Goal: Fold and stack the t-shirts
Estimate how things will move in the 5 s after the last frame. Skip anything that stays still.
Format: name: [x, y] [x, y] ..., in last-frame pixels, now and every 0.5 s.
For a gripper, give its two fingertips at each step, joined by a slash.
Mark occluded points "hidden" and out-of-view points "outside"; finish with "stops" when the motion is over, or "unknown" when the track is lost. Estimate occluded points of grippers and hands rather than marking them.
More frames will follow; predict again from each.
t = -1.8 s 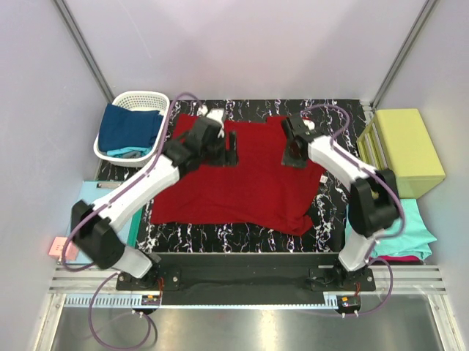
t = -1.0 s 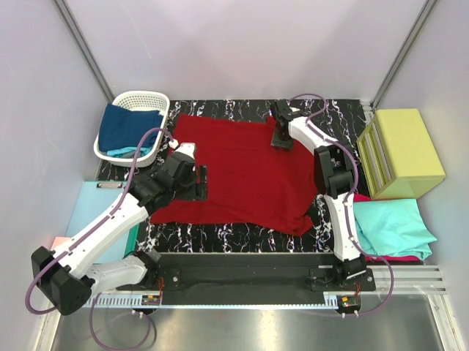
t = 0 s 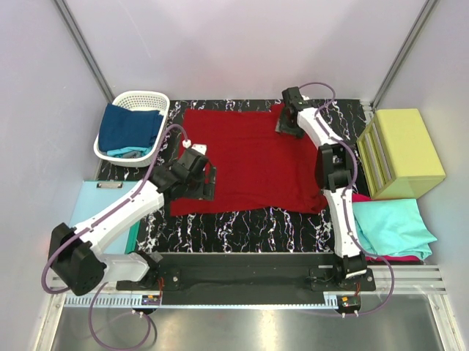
left gripper: [189, 197]/[209, 200] [185, 206]/[205, 205] [189, 210]/[209, 210] [193, 208]/[212, 208] [193, 208]/[211, 209] [193, 208]/[211, 209] [196, 205]/[215, 206] [198, 203]/[217, 205] stops
right gripper: [278, 132]/[299, 137] [268, 145]/[291, 149] [275, 206]/[299, 211] [285, 218]/[309, 227] [290, 211]/[307, 218] [293, 202]/[305, 208] [293, 189]/[305, 195] [296, 176]/[309, 181] [294, 172]/[312, 180] [291, 184]/[316, 198] [293, 191]/[313, 211]

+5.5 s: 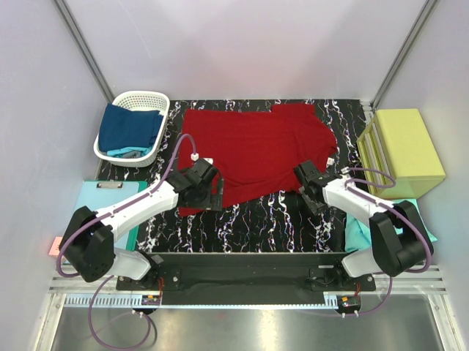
left gripper: [198, 208]/[217, 211] [199, 209]/[218, 212] [199, 211]/[218, 213] [200, 212]/[219, 214] [201, 213]/[221, 215] [204, 212]/[223, 214] [206, 213]/[225, 216] [207, 214]/[226, 217] [210, 214]/[228, 217] stops
right gripper: [301, 192]/[319, 214] [312, 200]/[327, 218] [311, 193]/[325, 214] [311, 187]/[323, 209] [316, 187]/[325, 205] [314, 191]/[323, 208] [312, 189]/[322, 206] [310, 187]/[321, 206] [311, 184]/[323, 204] [311, 190]/[322, 207] [310, 195]/[321, 210]

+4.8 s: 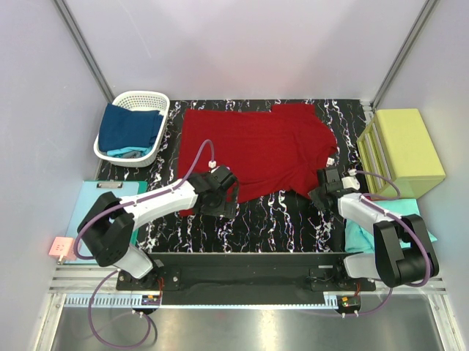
left gripper: [212, 215]/[230, 218] [212, 215]/[230, 218] [212, 215]/[231, 218] [213, 215]/[231, 218] [213, 215]/[231, 218] [212, 215]/[230, 218] [197, 218]/[218, 216] [183, 217]/[206, 210] [180, 213]/[203, 204] [176, 215]/[199, 206] [176, 214]/[198, 205]

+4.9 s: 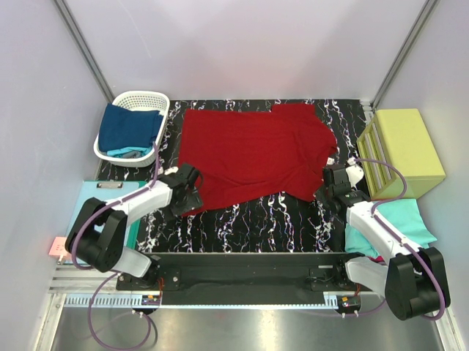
red t-shirt: [253, 155] [253, 155] [253, 155] [253, 155] [253, 159] [253, 163] [253, 166] [253, 163] [251, 158] [251, 153] [251, 153]
left gripper: [176, 215]/[199, 205] [176, 210]/[192, 203] [178, 211]/[187, 206] [178, 210]/[187, 205] [175, 211]/[184, 206] [172, 213]/[181, 208] [169, 214]/[178, 209] [165, 208]/[174, 203] [156, 199]/[164, 193] [153, 188]/[162, 183] [157, 181]/[166, 177]
right gripper: [316, 195]/[322, 203] [315, 195]/[322, 203] [315, 195]/[322, 203] [315, 195]/[321, 203] [316, 203]/[323, 211] [317, 210]/[325, 219] [319, 217]/[327, 226] [323, 212]/[330, 221] [318, 192]/[325, 201] [326, 173]/[333, 182] [324, 167]/[331, 175]

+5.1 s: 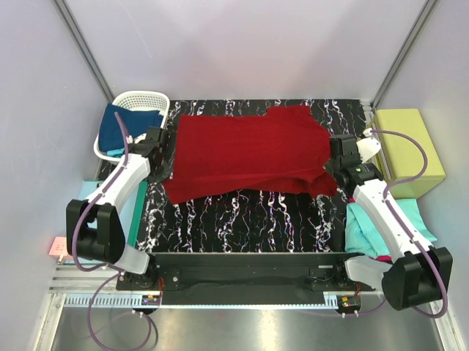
left gripper: [158, 180]/[166, 175] [164, 168]/[173, 163] [172, 169]/[182, 165] [174, 161]/[183, 157] [175, 161]/[184, 156] [175, 162]/[184, 157] [175, 163]/[185, 158] [176, 160]/[191, 153] [180, 169]/[200, 160] [183, 183]/[205, 176] [186, 191]/[207, 185]
right gripper: [324, 166]/[331, 174] [319, 165]/[325, 173] [313, 163]/[320, 171] [309, 154]/[317, 163] [305, 150]/[314, 158] [302, 144]/[310, 152] [298, 141]/[309, 149] [296, 129]/[310, 140] [289, 145]/[305, 154] [283, 173]/[299, 179] [286, 184]/[302, 192]

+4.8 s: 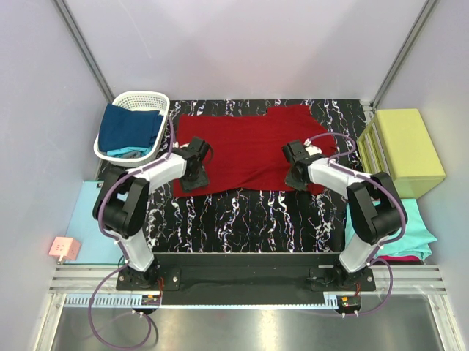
red t-shirt: [252, 151] [252, 152] [252, 166] [251, 172] stops
left gripper: [186, 191]/[207, 184] [187, 192]/[207, 186] [184, 207]/[204, 202] [174, 216]/[195, 214] [177, 201]/[198, 198] [184, 183]/[204, 177] [185, 188]/[205, 184] [185, 190]/[204, 186] [185, 191]/[204, 186] [185, 191]/[204, 186] [182, 192]/[201, 187]
right gripper: [287, 183]/[302, 191] [284, 187]/[301, 194] [281, 204]/[298, 210] [290, 215]/[307, 221] [279, 198]/[296, 203] [265, 177]/[282, 181] [268, 184]/[284, 188] [269, 184]/[284, 188] [269, 181]/[283, 184] stops

